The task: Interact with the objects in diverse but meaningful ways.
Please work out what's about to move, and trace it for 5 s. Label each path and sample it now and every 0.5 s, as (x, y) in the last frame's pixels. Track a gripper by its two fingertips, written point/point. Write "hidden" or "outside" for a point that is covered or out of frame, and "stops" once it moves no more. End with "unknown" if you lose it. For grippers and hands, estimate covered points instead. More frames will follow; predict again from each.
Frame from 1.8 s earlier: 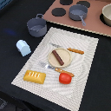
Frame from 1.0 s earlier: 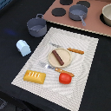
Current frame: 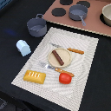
gripper: outside (40, 0)/outside (35, 9)/(38, 6) (31, 17)/(33, 14) (27, 27)/(28, 23) (25, 32)/(25, 28) (23, 39)/(21, 35) (23, 41)/(20, 37) (22, 43)/(19, 39) (23, 45)/(20, 41) (24, 46)/(22, 43)

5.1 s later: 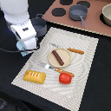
light blue milk carton: (23, 48) (23, 48) (24, 48) (34, 40) (48, 24) (58, 21) (59, 27) (59, 33) (60, 34) stops
gripper: (24, 46)/(22, 43) (25, 49)/(22, 45) (25, 49)/(22, 45) (36, 38)/(32, 35) (49, 21)/(45, 19) (60, 20)/(56, 18) (63, 27)/(60, 25) (61, 33)/(58, 30) (61, 33)/(58, 30) (67, 24)/(63, 22) (67, 20)/(63, 17)

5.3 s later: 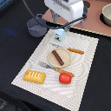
brown sausage: (58, 58) (58, 58) (58, 58) (58, 58) (58, 58) (58, 58) (58, 58) (58, 58) (58, 58) (58, 58) (58, 55)
gripper: (64, 24)/(60, 22) (58, 31)/(57, 27) (55, 35)/(56, 32) (54, 40)/(57, 36) (55, 43)/(59, 40) (56, 48)/(60, 45) (55, 52)/(60, 50) (55, 54)/(60, 52) (55, 55)/(60, 53) (55, 56)/(60, 55) (58, 55)/(64, 54)

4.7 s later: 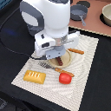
brown sausage: (58, 58) (58, 54) (54, 52) (49, 51) (44, 49) (42, 51) (42, 53) stops
gripper: (55, 56)/(60, 54) (58, 52)/(64, 51) (50, 49)/(55, 47) (43, 48)/(48, 46) (39, 47)/(44, 45) (39, 50)/(44, 48) (39, 51)/(44, 49) (38, 45)/(43, 43) (37, 41)/(42, 39) (42, 41)/(48, 39) (48, 41)/(54, 39)

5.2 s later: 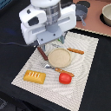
yellow pastry with white icing: (35, 77) (35, 77) (35, 77) (35, 77) (35, 77) (35, 77) (35, 77) hidden (56, 58) (69, 41) (74, 34)
gripper: (50, 44)/(56, 42) (46, 54)/(51, 51) (42, 60)/(45, 55) (36, 67)/(37, 62) (34, 73)/(36, 68) (36, 77)/(37, 72) (35, 80)/(36, 74) (40, 78)/(41, 72) (59, 59)/(58, 54) (73, 41)/(71, 36) (78, 34)/(76, 30)

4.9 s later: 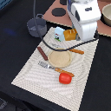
yellow pastry with white icing: (73, 34) (75, 32) (75, 37) (76, 40) (78, 43) stops
gripper: (78, 35)/(76, 31) (79, 32)/(77, 29) (78, 38)/(76, 34) (77, 41)/(75, 37) (82, 37)/(80, 34) (85, 35)/(82, 31) (84, 24)/(82, 19) (80, 3)/outside outside outside outside

